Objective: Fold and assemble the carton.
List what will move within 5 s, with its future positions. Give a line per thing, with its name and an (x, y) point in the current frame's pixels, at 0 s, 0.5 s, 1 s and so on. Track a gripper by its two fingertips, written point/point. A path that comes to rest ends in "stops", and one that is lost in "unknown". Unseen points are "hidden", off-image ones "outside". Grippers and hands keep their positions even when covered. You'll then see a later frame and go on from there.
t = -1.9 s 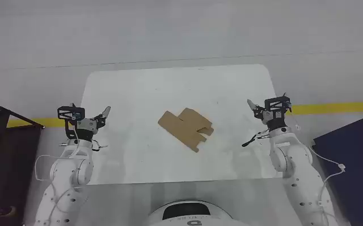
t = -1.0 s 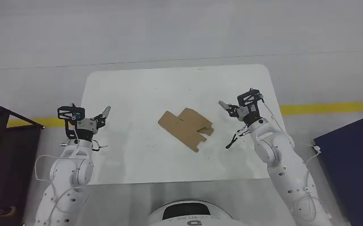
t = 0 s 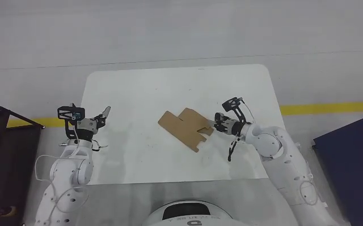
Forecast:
brown cardboard carton: (186, 128) (186, 128) (186, 128) (185, 129) (186, 124) (188, 120) (189, 115) (184, 100) (177, 94) (176, 98) (169, 97)
left gripper: (109, 107)/(73, 103) (109, 107)/(73, 103) (109, 107)/(73, 103) (109, 107)/(73, 103) (109, 106)/(71, 103) (108, 105)/(70, 103) (107, 105)/(69, 103) (144, 113)/(113, 102) (168, 115)/(136, 95) (171, 121)/(149, 104) (165, 116)/(151, 104)
right gripper: (206, 121)/(216, 115) (209, 119)/(217, 115) (208, 121)/(215, 118) (206, 124)/(212, 121) (207, 121)/(211, 118) (208, 118)/(211, 115) (209, 115)/(211, 111) (200, 98)/(202, 97) (194, 89)/(195, 91) (196, 90)/(196, 93) (202, 91)/(197, 94)

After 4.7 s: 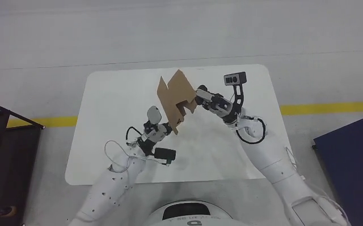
brown cardboard carton: (176, 99) (164, 96) (152, 93) (150, 95) (161, 105) (161, 116) (165, 117) (173, 108) (201, 72) (216, 56) (208, 64)
left gripper: (172, 123)/(154, 108) (161, 112)/(149, 102) (149, 101)/(144, 95) (148, 97)/(146, 95) (163, 105)/(158, 104) (161, 117)/(158, 117) (165, 118)/(161, 118) (160, 111)/(152, 107) (147, 111)/(131, 101) (144, 116)/(124, 104) (144, 116)/(124, 104)
right gripper: (196, 91)/(196, 94) (206, 91)/(198, 94) (216, 91)/(199, 94) (217, 92)/(202, 92) (205, 95)/(207, 86) (191, 115)/(193, 97) (184, 116)/(187, 106) (186, 105)/(189, 103) (217, 75)/(219, 76) (233, 62)/(235, 64) (223, 70)/(225, 71)

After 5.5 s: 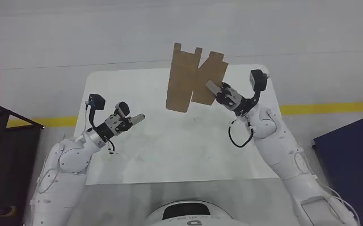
brown cardboard carton: (193, 78) (207, 65) (219, 61) (222, 62) (226, 62) (210, 87) (194, 112) (195, 115) (200, 120) (200, 114) (201, 106)
left gripper: (144, 116)/(124, 104) (144, 116)/(124, 104) (144, 116)/(124, 104) (144, 116)/(124, 104) (144, 116)/(124, 104) (144, 116)/(124, 104) (144, 116)/(124, 104) (144, 116)/(124, 104) (144, 116)/(124, 104) (144, 115)/(126, 104) (141, 111)/(135, 103)
right gripper: (207, 82)/(210, 83) (215, 71)/(218, 71) (218, 73)/(222, 72) (219, 78)/(221, 77) (219, 83)/(219, 82) (212, 94)/(212, 96) (204, 103)/(206, 107) (205, 103)/(207, 106) (209, 107)/(212, 108) (209, 101)/(212, 101) (210, 92)/(213, 93)

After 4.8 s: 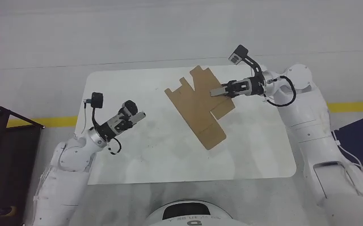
brown cardboard carton: (201, 107) (201, 104) (194, 115) (193, 116) (192, 118) (189, 118) (183, 113) (176, 107) (174, 105) (177, 104) (177, 110)
left gripper: (145, 114)/(133, 103) (136, 108)/(137, 102) (147, 106)/(155, 112) (160, 114)/(164, 119) (167, 115)/(167, 117) (162, 111)/(163, 112) (155, 105)/(157, 108) (149, 99)/(152, 104) (146, 98)/(149, 103) (149, 103)/(153, 107) (151, 105)/(154, 110)
right gripper: (210, 93)/(213, 94) (210, 90)/(213, 91) (201, 101)/(205, 102) (199, 102)/(202, 103) (197, 103)/(201, 103) (197, 102)/(200, 103) (200, 104)/(203, 105) (204, 106)/(205, 107) (201, 106)/(203, 106) (203, 103)/(204, 103) (201, 106)/(203, 106)

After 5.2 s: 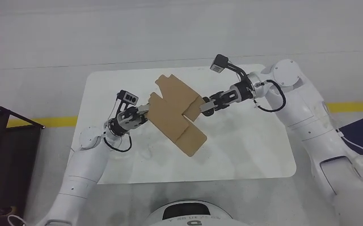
brown cardboard carton: (177, 114) (177, 119) (179, 124) (181, 120) (182, 115) (182, 114) (183, 118) (179, 114) (175, 110) (171, 111) (172, 113)
left gripper: (151, 106)/(154, 111) (152, 116)/(153, 120) (154, 124)/(155, 128) (157, 124)/(158, 127) (160, 120)/(160, 124) (162, 121)/(161, 124) (163, 126)/(162, 124) (163, 124)/(161, 122) (160, 119)/(158, 118) stops
right gripper: (200, 108)/(202, 108) (199, 113)/(201, 113) (199, 116)/(201, 116) (203, 102)/(206, 106) (204, 91)/(209, 98) (195, 108)/(200, 110) (195, 105)/(195, 112) (201, 85)/(195, 101) (194, 86)/(191, 100) (184, 89)/(181, 101) (178, 98)/(180, 104)

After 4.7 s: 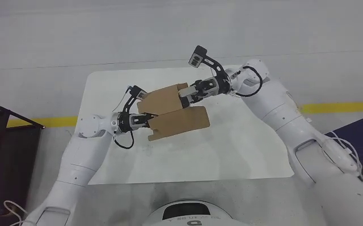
brown cardboard carton: (172, 112) (171, 114) (171, 115) (172, 112) (173, 111) (175, 109) (178, 105) (182, 101) (185, 97) (185, 88) (180, 73)
left gripper: (160, 118)/(158, 119) (159, 118)/(158, 120) (161, 119)/(159, 122) (161, 116)/(159, 118) (161, 112)/(159, 110) (160, 108)/(159, 103) (160, 104)/(158, 101) (160, 101)/(156, 99) (151, 101)/(148, 102) (138, 108)/(138, 112) (160, 116)/(158, 112)
right gripper: (179, 93)/(180, 102) (176, 102)/(180, 106) (173, 101)/(177, 105) (176, 100)/(180, 103) (180, 102)/(183, 104) (182, 104)/(185, 105) (182, 99)/(185, 101) (182, 95)/(185, 96) (184, 89)/(187, 90) (189, 79)/(191, 81) (192, 63)/(194, 69)

